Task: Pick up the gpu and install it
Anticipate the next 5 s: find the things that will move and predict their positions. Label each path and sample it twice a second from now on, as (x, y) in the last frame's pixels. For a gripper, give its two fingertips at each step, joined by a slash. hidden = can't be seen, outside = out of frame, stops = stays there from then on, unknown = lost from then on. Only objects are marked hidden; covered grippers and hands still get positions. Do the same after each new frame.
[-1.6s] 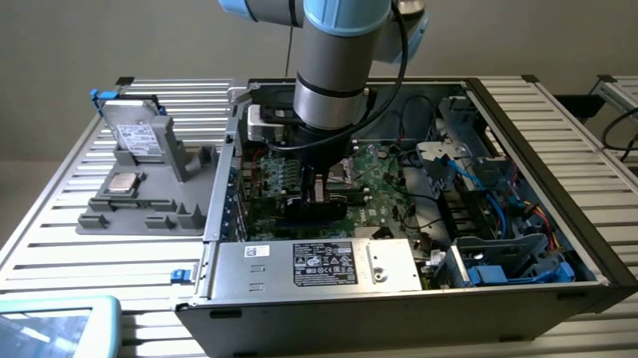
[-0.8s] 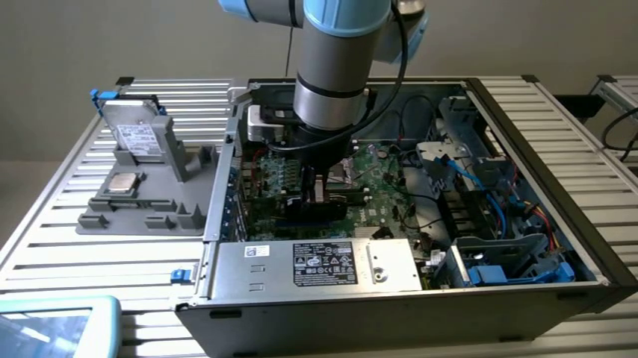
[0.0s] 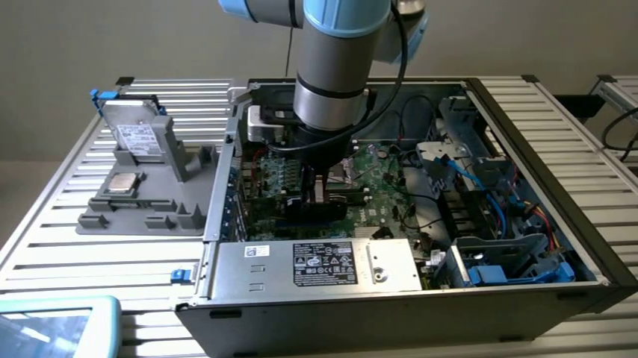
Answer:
gripper: (303, 207)/(304, 215) (303, 207)/(304, 215) (303, 207)/(304, 215) (303, 207)/(304, 215) (303, 207)/(304, 215) (303, 207)/(304, 215) (303, 207)/(304, 215) (303, 202)/(305, 218) (303, 196)/(306, 220) (303, 189)/(307, 215) (303, 180)/(306, 206)

